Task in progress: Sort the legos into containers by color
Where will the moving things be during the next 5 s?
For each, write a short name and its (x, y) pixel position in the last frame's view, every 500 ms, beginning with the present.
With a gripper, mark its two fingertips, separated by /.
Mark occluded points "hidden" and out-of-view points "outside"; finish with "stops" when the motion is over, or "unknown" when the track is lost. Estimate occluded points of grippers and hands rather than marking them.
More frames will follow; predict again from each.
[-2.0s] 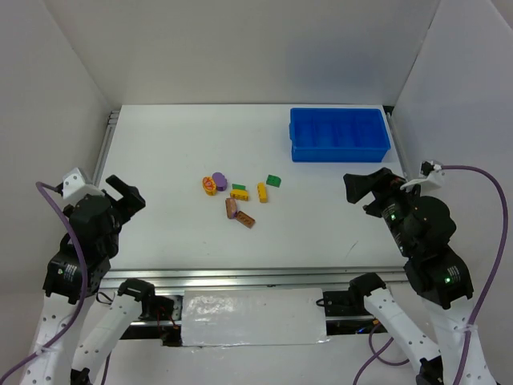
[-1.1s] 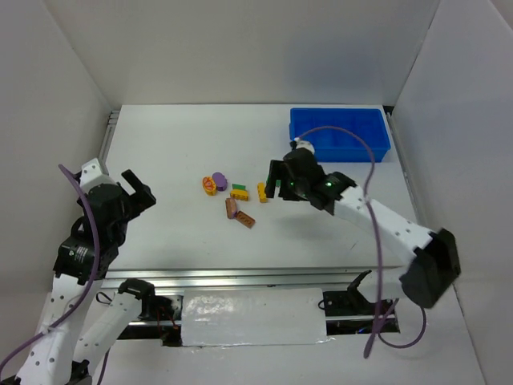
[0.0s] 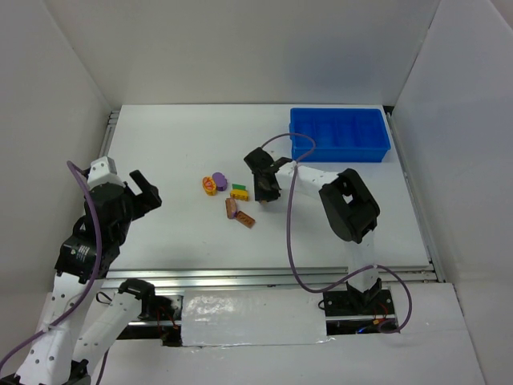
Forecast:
flat yellow lego brick: (262, 192) hidden hidden hidden (304, 144) hidden (304, 144) stops
robot's left gripper: (127, 199)/(156, 187) (129, 199)/(157, 187) (129, 198)/(157, 187) (132, 197)/(160, 187) (137, 198)/(165, 187) (173, 194)/(197, 183) (202, 188)/(223, 181) (201, 185)/(224, 178) stops
robot's right gripper: (260, 200)/(267, 200) (263, 165)/(270, 165) (296, 128)/(303, 128) (296, 132)/(312, 131) (292, 122)/(314, 122) (266, 153)/(289, 152) (268, 172)/(290, 170) (268, 174)/(290, 172) (268, 176)/(290, 173) stops

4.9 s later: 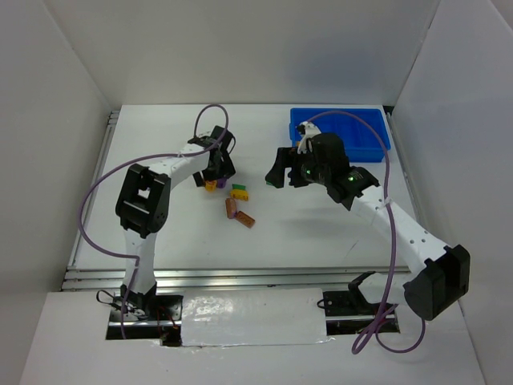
yellow lego with orange butterfly print: (210, 183) (208, 186) (206, 187) (205, 180) (221, 175) hidden (231, 174) (230, 171) (232, 172) (232, 172) (241, 169)
rounded purple lego: (220, 180) (218, 182) (217, 183) (216, 175) (232, 168) (239, 167) (241, 164) (240, 160) (242, 160) (243, 160) (253, 159)
robot's left gripper: (203, 185)/(225, 178) (201, 190)/(224, 182) (202, 190)/(223, 182) (198, 182)/(221, 173) (216, 177)/(238, 163) (223, 179)/(243, 163) (228, 179)/(249, 164) (229, 176)/(249, 160) (228, 177)/(250, 163) (227, 175)/(249, 162) (222, 173)/(244, 159)
robot's right gripper: (266, 178)/(287, 175) (265, 178)/(286, 176) (264, 180)/(285, 177) (260, 183)/(280, 180) (232, 191)/(247, 188) (222, 178)/(240, 176) (228, 171)/(242, 170) (232, 165)/(241, 165) (234, 169)/(242, 168) (235, 168)/(243, 167) (242, 168)/(250, 166)

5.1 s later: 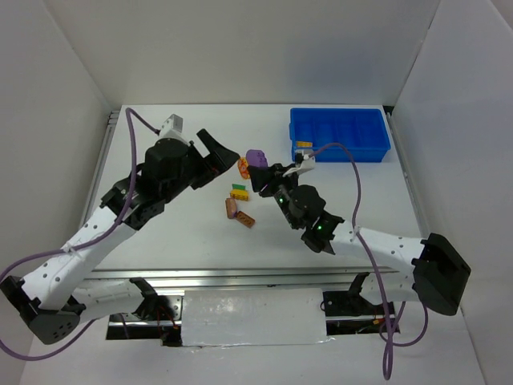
yellow lego with orange butterfly print: (244, 168) (252, 172) (252, 182) (249, 181) (254, 183) (258, 199) (259, 215) (254, 220) (257, 209) (263, 187) (265, 185)
rounded purple lego: (256, 159) (265, 161) (263, 167) (260, 165) (262, 166) (258, 182) (256, 197) (251, 200) (252, 190) (253, 172) (256, 171)
robot's left gripper: (216, 169)/(238, 155) (229, 176)/(248, 177) (243, 182)/(252, 195) (241, 181)/(250, 193) (238, 181)/(249, 197) (234, 178)/(246, 199) (247, 189)/(255, 208) (250, 199)/(253, 208) (249, 188)/(253, 195) (256, 169)/(260, 173) (254, 170)/(257, 174)
robot's right gripper: (249, 166)/(258, 166) (262, 165)/(269, 164) (260, 178)/(263, 173) (255, 176)/(257, 171) (261, 175)/(264, 170) (261, 196)/(262, 187) (258, 210)/(256, 201) (255, 212)/(253, 203) (253, 206)/(254, 186) (262, 190)/(260, 173) (263, 187)/(261, 178)

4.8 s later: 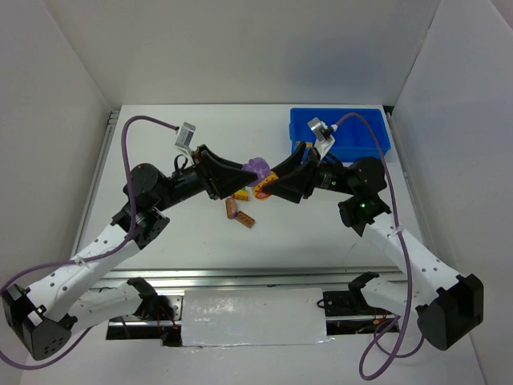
yellow lego with orange butterfly print: (265, 185) (265, 185) (268, 184) hidden hidden (305, 140) hidden (308, 143) stops
rounded purple lego: (256, 171) (256, 171) (246, 153) (228, 165) (215, 188) (214, 196) (226, 188) (237, 189) (242, 194) (244, 198) (243, 198)
robot's left gripper: (254, 170)/(257, 174) (254, 169)/(257, 174) (241, 148)/(246, 152) (225, 162)/(232, 165) (208, 188)/(216, 191) (209, 196)/(218, 198) (217, 190)/(226, 192) (235, 187)/(240, 191) (241, 191)/(244, 197) (243, 196)/(245, 202) (243, 198)/(245, 204)
robot's right gripper: (263, 187)/(261, 176) (262, 186)/(261, 179) (265, 189)/(265, 183) (288, 111)/(297, 113) (302, 130)/(312, 131) (296, 128)/(315, 131) (278, 150)/(297, 153) (265, 194)/(270, 182) (251, 199)/(254, 189) (252, 198)/(250, 190) (246, 199)/(245, 194)

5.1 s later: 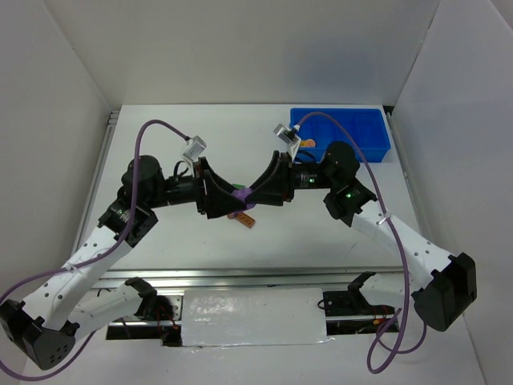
rounded purple lego: (243, 198) (252, 185) (300, 140) (334, 122) (329, 126) (325, 134) stops
robot's left gripper: (241, 192)/(246, 204) (222, 173)/(240, 179) (205, 177)/(228, 177) (195, 193)/(219, 193) (199, 198)/(224, 198) (200, 198)/(224, 198) (203, 210)/(228, 208) (215, 210)/(236, 207) (220, 206)/(235, 203) (217, 209)/(232, 207) (216, 212)/(226, 210)
robot's right gripper: (245, 199)/(244, 193) (255, 183)/(258, 179) (309, 130)/(318, 132) (335, 118)/(343, 121) (328, 122)/(336, 125) (319, 116)/(340, 125) (297, 126)/(319, 134) (294, 155)/(316, 163) (290, 160)/(311, 166) (291, 160)/(312, 166) (287, 163)/(307, 167)

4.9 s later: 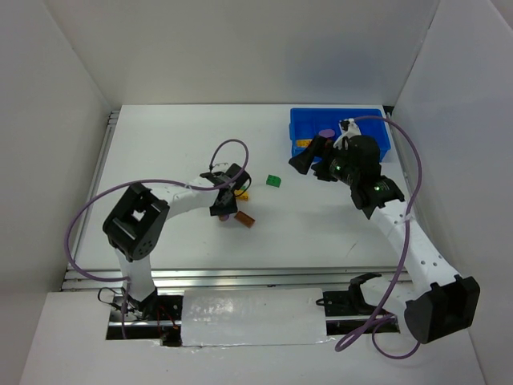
brown and purple lego stack: (224, 211) (234, 186) (243, 174) (247, 173) (246, 173) (247, 170) (250, 171) (255, 176) (265, 176) (270, 182) (268, 180)
robot's left gripper: (217, 213)/(228, 211) (220, 181)/(230, 176) (246, 183)/(255, 176) (245, 176)/(254, 168) (243, 177)/(252, 169) (246, 178)/(254, 170) (246, 173)/(254, 166) (240, 181)/(262, 166) (237, 163)/(254, 166) (250, 173)/(256, 186) (258, 176)/(261, 185)
robot's right gripper: (290, 161)/(311, 166) (264, 194)/(278, 193) (229, 195)/(247, 188) (228, 190)/(248, 184) (244, 186)/(265, 180) (238, 176)/(254, 171) (240, 170)/(250, 168) (247, 179)/(256, 176) (267, 179)/(272, 176) (271, 190)/(272, 183) (265, 187)/(265, 179)

